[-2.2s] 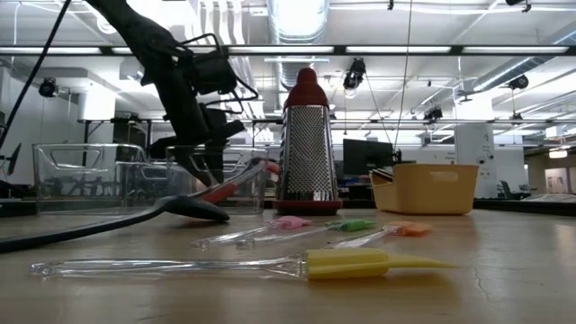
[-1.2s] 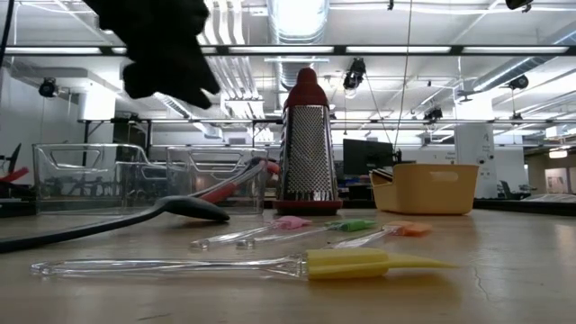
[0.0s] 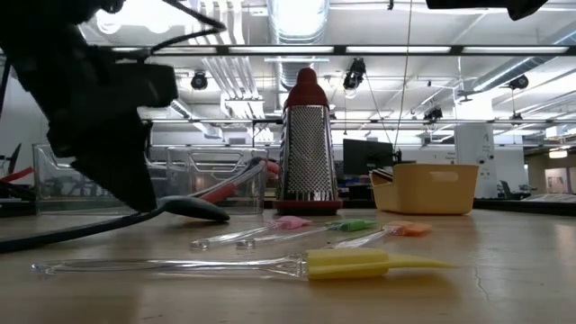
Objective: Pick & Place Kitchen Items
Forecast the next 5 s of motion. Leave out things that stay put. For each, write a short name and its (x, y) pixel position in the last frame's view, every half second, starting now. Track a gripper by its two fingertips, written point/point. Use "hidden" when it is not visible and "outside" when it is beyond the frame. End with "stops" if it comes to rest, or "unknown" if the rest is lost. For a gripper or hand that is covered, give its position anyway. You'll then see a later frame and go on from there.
black slotted spoon: (121, 221) (118, 218) (121, 208) (139, 180) (178, 133) (216, 85) (224, 113) (225, 149) (225, 161) (224, 166) (223, 174)
robot's left gripper: (143, 204)/(152, 204) (142, 219)/(153, 223) (163, 203)/(165, 204) (176, 183)/(177, 183) (218, 72)/(220, 72) (245, 46)/(248, 45) (248, 100)/(250, 100) (248, 140)/(250, 140) (245, 155)/(248, 155) (247, 154)/(250, 154) (245, 138)/(248, 138)
robot's right gripper: outside/(428, 4) outside/(428, 3) outside/(429, 3) outside/(429, 2) outside/(429, 5) outside/(429, 5) (426, 3)/(426, 7) stops

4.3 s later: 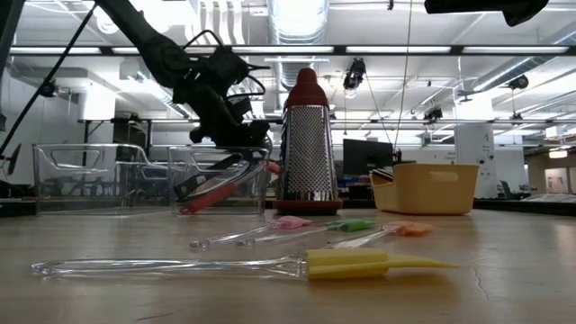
black slotted spoon: (225, 163) (224, 171) (223, 179) stops
gray serving spoon: hidden hidden hidden hidden hidden hidden hidden (8, 211) (35, 206) (65, 193) (100, 141)
robot's left gripper: (246, 155)/(249, 155) (246, 147)/(249, 147) (235, 129)/(238, 129) (190, 122)/(194, 121) (115, 124)/(127, 110) outside outside outside outside outside (106, 133)/(109, 133)

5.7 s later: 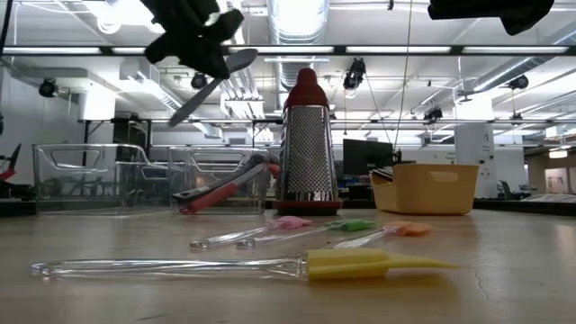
gray serving spoon: (214, 85) (220, 129) (223, 154) (222, 176) (222, 176) (222, 176) (222, 176) hidden hidden hidden (222, 176)
yellow spatula with clear handle: (245, 265) (245, 265) (245, 265) (245, 265) (245, 265) (245, 265) (245, 265) (245, 265) (240, 258) (233, 248) (228, 251)
robot's left gripper: (219, 75)/(223, 74) (224, 120)/(228, 119) (229, 145)/(233, 145) (220, 144)/(232, 142) (250, 118)/(258, 113) (291, 12)/outside (350, 103)/(342, 64) (378, 234)/(385, 258) (350, 250)/(357, 273) (350, 266)/(350, 268) (361, 223)/(362, 225)
robot's right gripper: (431, 7)/(430, 15) (432, 10)/(430, 18) (430, 15)/(429, 18) (430, 24)/(429, 29) (425, 29)/(424, 36) stops

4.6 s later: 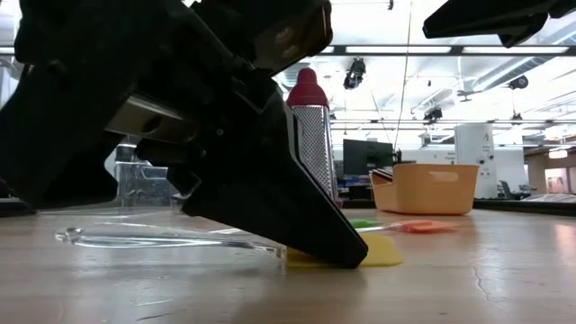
yellow spatula with clear handle: (232, 246) (227, 252) (225, 249) (224, 246) (226, 243) (229, 242) (227, 243) (226, 244) (223, 245) (215, 246) (208, 248)
robot's left gripper: (350, 267)/(350, 267) (369, 189)/(371, 190) (342, 201)/(348, 212) (305, 236)/(311, 251) (289, 270)/(290, 275) (293, 264)/(293, 264) (249, 181)/(243, 177) (207, 223)/(191, 232) (299, 205)/(289, 215) (312, 217)/(309, 237) (315, 209)/(320, 231)
robot's right gripper: (425, 31)/(424, 34) (425, 31)/(424, 35) (425, 30)/(424, 36) (425, 31)/(424, 35) (425, 31)/(424, 35) (425, 30)/(424, 36) (425, 31)/(424, 37) (425, 36)/(424, 39) (424, 41)/(423, 46) (426, 51)/(425, 54) (426, 51)/(425, 54)

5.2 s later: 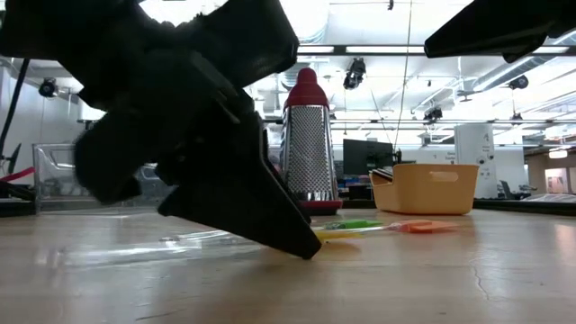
yellow spatula with clear handle: (205, 249) (198, 255) (224, 242) (228, 240) (220, 244) (220, 244) (222, 240) (217, 244) stops
robot's left gripper: (307, 219)/(316, 240) (289, 288)/(296, 321) outside (298, 272)/(298, 273) (302, 214)/(302, 228) (293, 282)/(296, 311) (280, 316)/(280, 316) (258, 201)/(256, 202) (185, 196)/(168, 201) (211, 200)/(191, 207) (195, 212)/(167, 222)
robot's right gripper: (426, 50)/(425, 54) (426, 51)/(425, 54) (426, 52)/(426, 54) (426, 52)/(426, 56) (427, 53)/(426, 57) (427, 54)/(426, 56) (427, 54)/(426, 57) (427, 55)/(427, 59) (427, 57)/(426, 58) (415, 76)/(413, 81) (342, 148)/(337, 154)

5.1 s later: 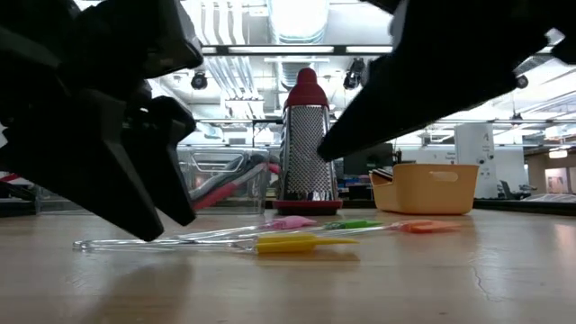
yellow spatula with clear handle: (217, 244) (212, 245) (212, 230) (220, 219) (229, 194) (229, 159) (231, 159) (235, 157) (240, 155) (217, 129) (187, 96)
robot's left gripper: (190, 212)/(160, 222) (183, 185)/(148, 187) (186, 183)/(153, 185) (168, 116)/(129, 98) (156, 99)/(113, 76) (180, 131)/(156, 128) (175, 155)/(156, 157) (170, 150)/(169, 150) (172, 146)/(170, 146) (182, 146)/(181, 147) (177, 111)/(177, 111)
robot's right gripper: (325, 153)/(322, 159) (311, 272)/(313, 242) (329, 306)/(328, 303) (318, 259)/(318, 259) (324, 196)/(324, 196) (318, 164)/(318, 164) (316, 162)/(316, 162) (316, 163)/(316, 163) (317, 162)/(317, 162) (301, 105)/(301, 111) (310, 37)/(309, 48)

